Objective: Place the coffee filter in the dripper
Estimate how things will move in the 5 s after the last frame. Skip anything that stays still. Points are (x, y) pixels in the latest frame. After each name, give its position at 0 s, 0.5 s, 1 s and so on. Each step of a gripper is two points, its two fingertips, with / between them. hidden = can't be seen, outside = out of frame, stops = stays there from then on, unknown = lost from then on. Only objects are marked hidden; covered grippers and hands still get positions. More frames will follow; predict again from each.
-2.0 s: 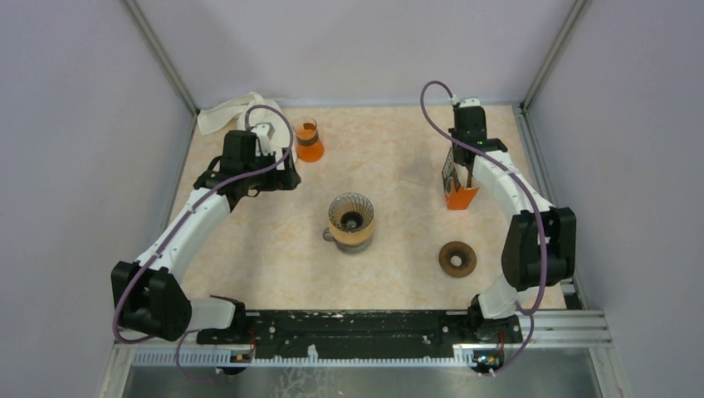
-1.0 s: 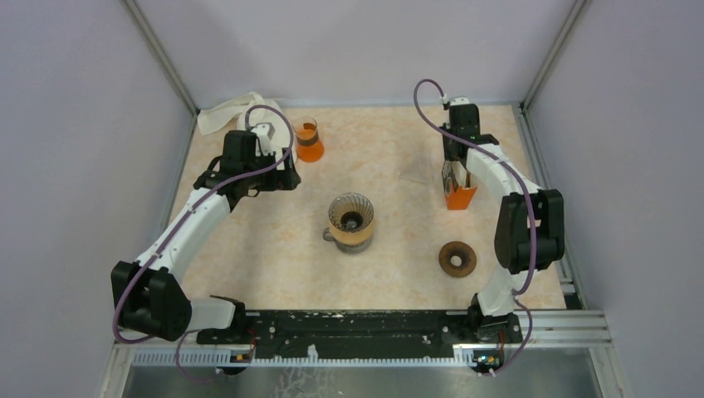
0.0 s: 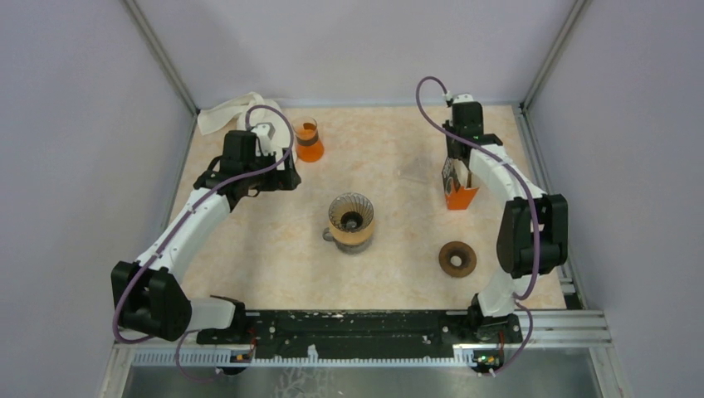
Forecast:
white paper coffee filter: (460, 176) (460, 176) (460, 176) (460, 176) (460, 176) (460, 176) (455, 173) (443, 168) (413, 173) (383, 186) (368, 192)
robot's left gripper: (271, 180)/(299, 179) (271, 180)/(299, 179) (271, 180)/(299, 179) (272, 180)/(300, 180) (272, 180)/(300, 180) (275, 180)/(302, 180) (286, 175)/(313, 177) (306, 176)/(332, 181) (327, 170)/(348, 180) (344, 165)/(359, 181) (350, 176)/(353, 188)
robot's right gripper: (455, 149)/(459, 149) (455, 147)/(460, 147) (454, 152)/(458, 151) (455, 154)/(458, 153) (454, 160)/(457, 160) (455, 161)/(456, 161) (459, 148)/(460, 148) (443, 136)/(444, 136) (412, 147)/(413, 147) (382, 166)/(382, 165) (367, 170)/(367, 170)

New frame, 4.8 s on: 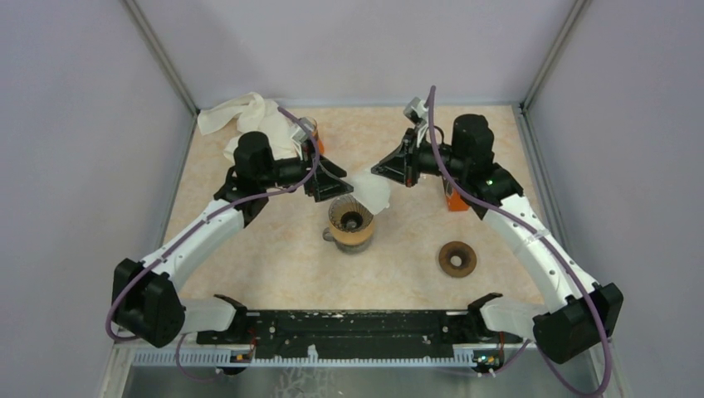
white paper coffee filter: (370, 191) (363, 194) (353, 190) (346, 185) (344, 184) (343, 184) (346, 186) (349, 187) (352, 180) (355, 173) (349, 172)
robot's left gripper: (347, 174)/(353, 188) (352, 186)/(352, 187) (344, 190)/(344, 190) (331, 186)/(331, 186) (329, 183)/(329, 183) (329, 184)/(329, 184) (329, 185)/(329, 185) (334, 189)/(334, 189) (325, 176)/(331, 185) (319, 176)/(334, 179) (324, 177)/(341, 177)
robot's right gripper: (371, 169)/(371, 168) (365, 171)/(365, 171) (367, 178)/(369, 173) (372, 188)/(376, 180) (369, 192)/(372, 185) (364, 195)/(366, 188) (356, 197)/(358, 189) (353, 193)/(353, 191) (361, 189)/(361, 189) (363, 181)/(363, 180) (364, 181)/(365, 180)

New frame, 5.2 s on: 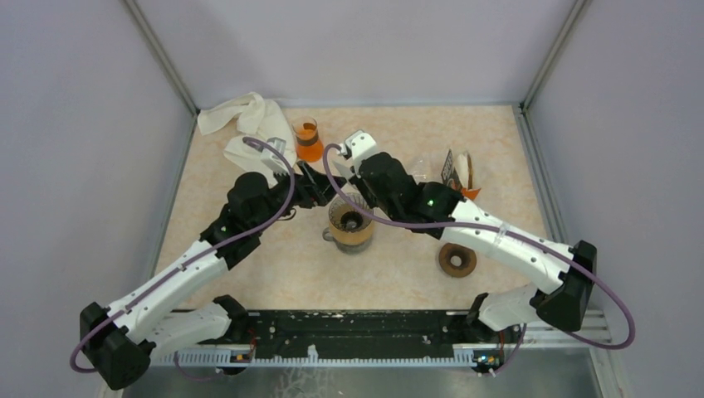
white paper coffee filter: (344, 173) (342, 174) (339, 176) (338, 176) (335, 174) (333, 174) (333, 177) (335, 185) (336, 192) (341, 199) (346, 203)
robot's left gripper: (326, 179)/(345, 178) (326, 179)/(346, 177) (325, 182)/(344, 179) (322, 182)/(339, 179) (324, 183)/(342, 180) (327, 180)/(342, 177) (330, 181)/(332, 181) (330, 182)/(330, 182) (333, 201)/(333, 201) (338, 206)/(338, 206) (339, 207)/(339, 207)
robot's right gripper: (366, 181)/(366, 180) (360, 182)/(360, 182) (358, 181)/(359, 181) (357, 174)/(358, 174) (354, 173)/(354, 173) (352, 173)/(352, 173) (353, 174)/(354, 174) (355, 185)/(355, 185) (353, 187)/(362, 184) (350, 189)/(359, 185) (359, 189)/(361, 188)

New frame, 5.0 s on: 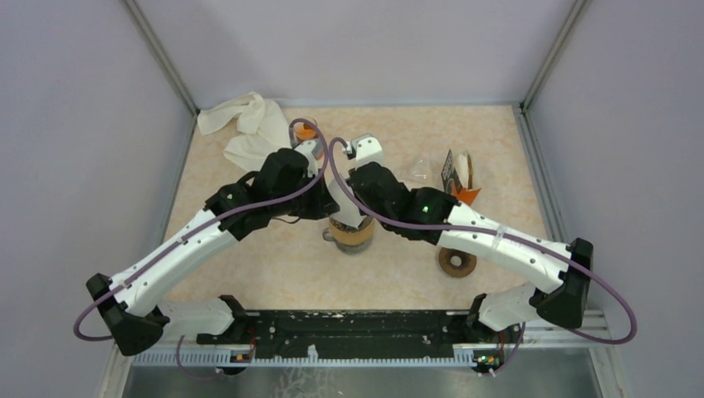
robot's left gripper: (339, 208)/(339, 208) (339, 211)/(339, 211) (339, 212)/(339, 212) (341, 220)/(341, 220) (335, 218)/(344, 218) (327, 215)/(347, 216) (319, 217)/(341, 219) (320, 219)/(341, 221) (323, 219)/(344, 220) (323, 221)/(343, 222) (324, 215)/(345, 216)
robot's right gripper: (359, 190)/(362, 189) (367, 192)/(369, 192) (364, 197)/(366, 197) (364, 200)/(367, 199) (362, 200)/(368, 197) (361, 201)/(372, 195) (371, 205)/(382, 199) (366, 204)/(378, 198) stops

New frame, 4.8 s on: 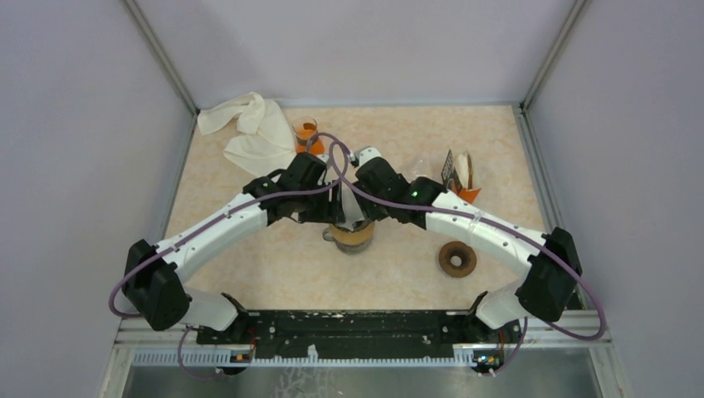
robot's right gripper: (366, 210)/(379, 203) (365, 206)/(379, 199) (363, 211)/(378, 205) (363, 214)/(382, 205) (350, 215)/(375, 204) (356, 225)/(380, 212) (354, 217)/(379, 204) (355, 221)/(380, 207) (358, 223)/(383, 209) (357, 223)/(382, 209) (359, 211)/(386, 197)

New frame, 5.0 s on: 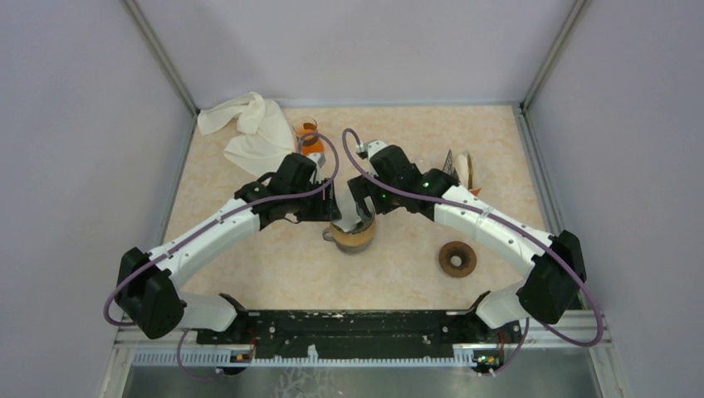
robot's right gripper: (359, 211)/(386, 197) (364, 217)/(389, 205) (363, 217)/(388, 205) (356, 214)/(382, 203) (355, 223)/(380, 212) (358, 225)/(382, 212) (357, 225)/(380, 212) (356, 224)/(380, 210) (359, 209)/(385, 196) (365, 214)/(391, 203) (365, 213)/(390, 203)

